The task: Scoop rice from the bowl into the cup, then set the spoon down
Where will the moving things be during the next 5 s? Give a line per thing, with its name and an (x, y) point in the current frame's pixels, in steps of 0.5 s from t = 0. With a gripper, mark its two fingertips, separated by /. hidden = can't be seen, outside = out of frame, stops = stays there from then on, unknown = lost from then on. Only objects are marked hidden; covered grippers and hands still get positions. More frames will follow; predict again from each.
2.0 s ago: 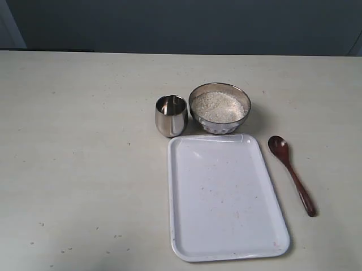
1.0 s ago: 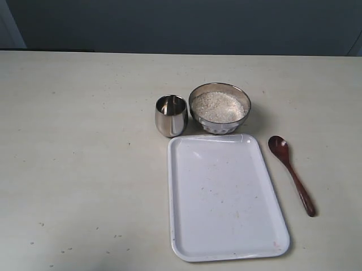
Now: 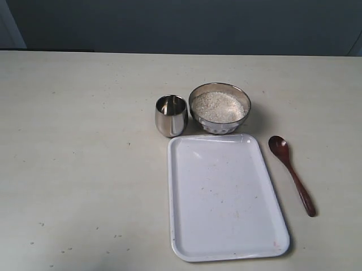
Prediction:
dark wooden spoon: (292, 172) (292, 172) (292, 172) (292, 172) (292, 172) (298, 153) (288, 129) (275, 103) (267, 89) (262, 91) (251, 95)
robot's right gripper: outside (336, 158)/(336, 158) (300, 180)/(305, 180) (296, 187)/(316, 183) (293, 200)/(312, 198) (308, 195)/(317, 193) (290, 120)/(298, 114) (287, 119)/(291, 111) (296, 98)/(298, 88) (291, 95)/(291, 86) (278, 95)/(277, 86)

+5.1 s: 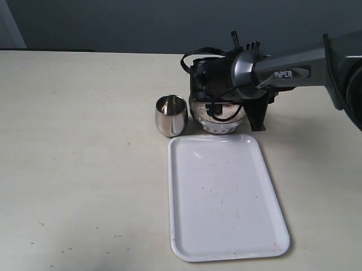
dark wooden spoon: (249, 96) (242, 100) (240, 102) (238, 103) (238, 106) (239, 108) (241, 110) (242, 113) (242, 119) stops
robot's right gripper: (276, 95)/(276, 86) (270, 99)/(269, 90) (267, 95)/(266, 87) (265, 99)/(264, 90) (265, 107)/(264, 98) (266, 110)/(265, 101) (265, 120)/(265, 111) (269, 125)/(270, 116) (267, 136)/(270, 128) (267, 141)/(270, 133) (264, 136)/(268, 129)

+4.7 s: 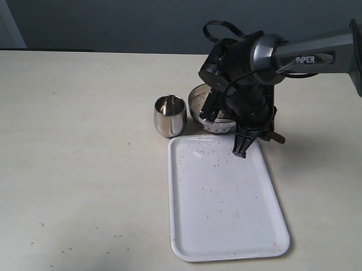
dark wooden spoon: (243, 121) (241, 117) (239, 115) (236, 112) (223, 110) (209, 109) (205, 109) (201, 108) (199, 107) (197, 106) (193, 104)
steel bowl of rice: (218, 108) (218, 108) (218, 108) (218, 108) (218, 106) (218, 104) (218, 104) (218, 103) (218, 101) (218, 99) (217, 98)
robot's right gripper: (267, 141)/(270, 133) (265, 135)/(268, 128) (265, 136)/(268, 129) (262, 131)/(265, 123) (248, 127)/(251, 119) (235, 125)/(237, 117) (229, 124)/(232, 116) (227, 124)/(229, 117) (228, 120)/(231, 112) (226, 118)/(228, 110) (223, 115)/(225, 106)

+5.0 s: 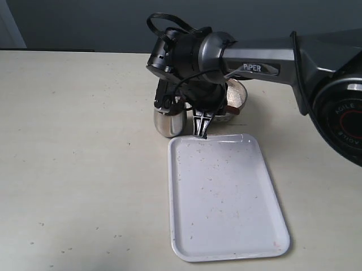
dark wooden spoon: (193, 104) (192, 101) stops
robot's right gripper: (223, 115)/(225, 106) (220, 108)/(222, 100) (220, 104)/(222, 96) (220, 104)/(222, 95) (217, 103)/(219, 94) (221, 107)/(223, 99) (223, 101)/(224, 92) (219, 99)/(221, 91) (219, 97)/(220, 89) (219, 97)/(221, 89) (222, 105)/(224, 96)

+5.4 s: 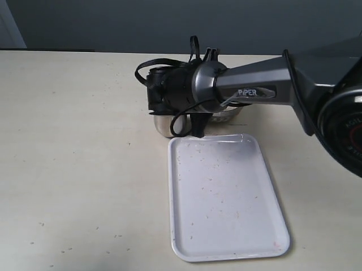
dark wooden spoon: (192, 100) (193, 100) (194, 100) (196, 99) (198, 98) (217, 128) (225, 172) (224, 188) (226, 196) (221, 203) (221, 203)
robot's right gripper: (220, 99)/(221, 91) (220, 100)/(222, 92) (219, 94)/(221, 85) (219, 92)/(220, 84) (221, 84)/(222, 75) (248, 133)/(251, 124) (248, 195)/(251, 185) (251, 210)/(254, 200) (258, 220)/(261, 211) (255, 226)/(261, 204) (273, 181)/(279, 168)

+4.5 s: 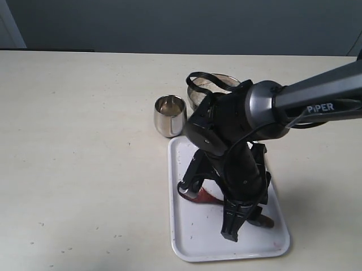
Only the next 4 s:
robot's right gripper: (254, 226)/(260, 204) (269, 189)/(276, 172) outside outside stops

